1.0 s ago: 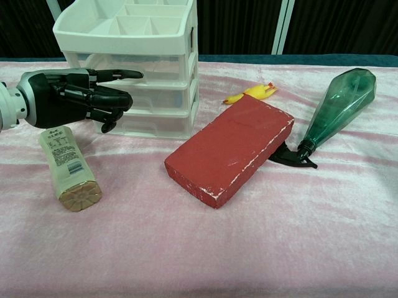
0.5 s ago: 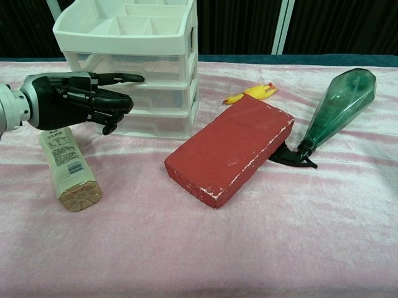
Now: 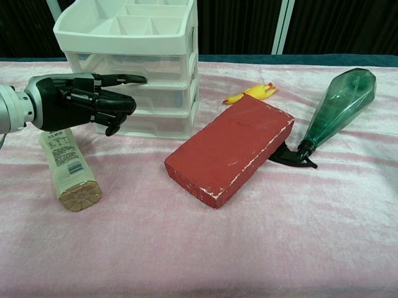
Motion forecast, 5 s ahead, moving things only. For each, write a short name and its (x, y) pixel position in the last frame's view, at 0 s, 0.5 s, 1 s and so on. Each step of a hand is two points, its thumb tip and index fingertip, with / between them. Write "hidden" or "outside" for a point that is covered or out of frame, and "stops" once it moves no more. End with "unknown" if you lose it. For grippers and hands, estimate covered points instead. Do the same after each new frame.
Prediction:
clear plastic drawer: (131, 63) (131, 63) (131, 65) (127, 70) (125, 78) (124, 84) (123, 88) stops
black five-fingered robot hand: (133, 107)/(146, 80) (132, 110)/(146, 82) (131, 115)/(148, 87) (128, 122)/(150, 91) (120, 134)/(148, 99) (118, 148)/(150, 108) (116, 168)/(155, 123) (105, 181)/(151, 122) (85, 145)/(119, 65) (78, 134)/(102, 59) (80, 138)/(104, 83)

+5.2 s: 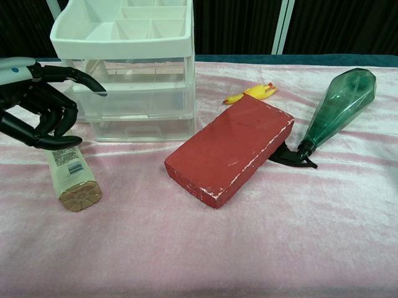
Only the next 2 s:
clear plastic drawer: (123, 91) (124, 95) (124, 100) stops
black five-fingered robot hand: (81, 140)/(106, 94) (82, 150)/(110, 103) (79, 167)/(114, 102) (51, 179)/(101, 73) outside

